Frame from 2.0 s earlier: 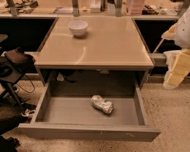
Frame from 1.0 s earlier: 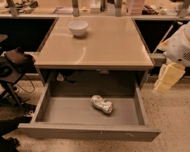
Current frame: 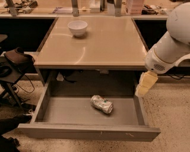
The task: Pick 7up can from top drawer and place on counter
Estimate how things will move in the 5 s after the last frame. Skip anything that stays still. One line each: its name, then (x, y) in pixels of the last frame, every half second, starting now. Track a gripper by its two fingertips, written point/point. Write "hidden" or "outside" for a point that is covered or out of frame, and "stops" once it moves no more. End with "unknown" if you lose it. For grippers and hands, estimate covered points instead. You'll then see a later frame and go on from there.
robot gripper with yellow fingers: (139, 95)/(146, 59) (129, 96)/(138, 66) (116, 96)/(126, 71) (112, 100)/(122, 74) (100, 114)/(109, 84) (88, 116)/(98, 87) (88, 115)/(98, 88) (94, 112)/(105, 91) (92, 114)/(104, 93) (91, 118)/(102, 96) (91, 117)/(102, 98)

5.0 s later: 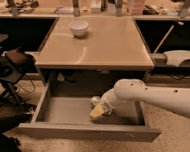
silver 7up can: (101, 106) (100, 106) (103, 98) (107, 85) (111, 72) (108, 65) (106, 53) (111, 47) (121, 38) (127, 35) (128, 41)
robot gripper with yellow fingers: (91, 117)/(102, 98) (93, 113)/(101, 102) (97, 104)/(104, 95) (102, 91)/(109, 82) (107, 78)/(114, 68) (104, 72)/(111, 61) (102, 60)/(109, 50) (108, 54)/(114, 43) (117, 45)/(123, 34) (123, 41)/(129, 31) (123, 47)/(130, 37)

